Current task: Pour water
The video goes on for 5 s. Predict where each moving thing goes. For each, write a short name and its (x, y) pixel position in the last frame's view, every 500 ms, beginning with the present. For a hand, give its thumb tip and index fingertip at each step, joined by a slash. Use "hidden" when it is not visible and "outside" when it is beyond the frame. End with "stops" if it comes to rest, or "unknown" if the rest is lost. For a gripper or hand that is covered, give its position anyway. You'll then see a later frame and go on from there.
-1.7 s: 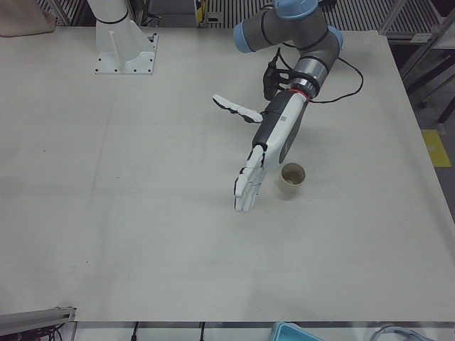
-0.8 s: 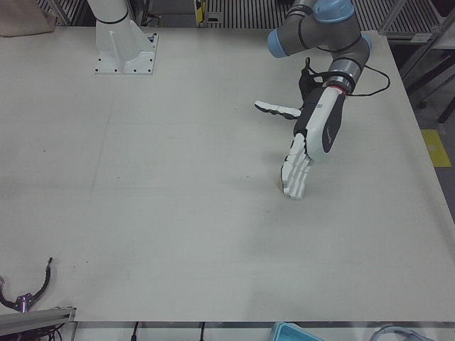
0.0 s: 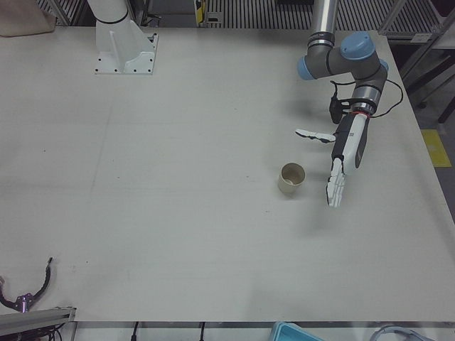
gray-beige cup: (291, 178) (291, 178) (291, 178) (291, 178) (289, 178) (287, 178) (288, 179) (289, 180) (285, 179) (277, 176) (276, 174)
right robot hand: (296, 131)/(330, 198) (294, 135)/(325, 202) (293, 140)/(319, 205) (289, 145)/(313, 208) (280, 152)/(304, 211) (271, 159)/(295, 214) (275, 162)/(289, 205) (278, 165)/(284, 196) (275, 165)/(276, 190) (265, 162)/(266, 188) (263, 160)/(263, 189)

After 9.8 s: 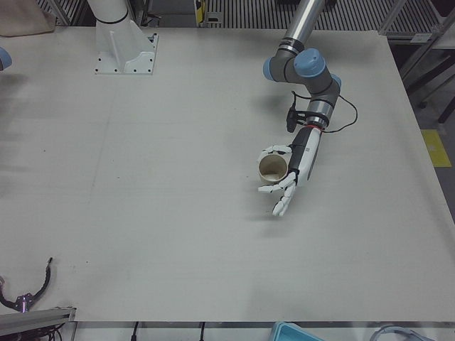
gray-beige cup: (273, 170) (274, 171) (274, 172) (272, 172) (268, 172) (264, 172) (197, 170) (116, 164) (70, 141) (62, 134) (53, 127)
right robot hand: (258, 158)/(258, 190) (259, 159)/(259, 190) (259, 160)/(260, 190) (257, 160)/(257, 190) (253, 159)/(252, 190) (249, 159)/(248, 189) (186, 155)/(179, 185) (109, 146)/(94, 176) (69, 125)/(49, 151) (63, 118)/(42, 143) (56, 111)/(34, 136)

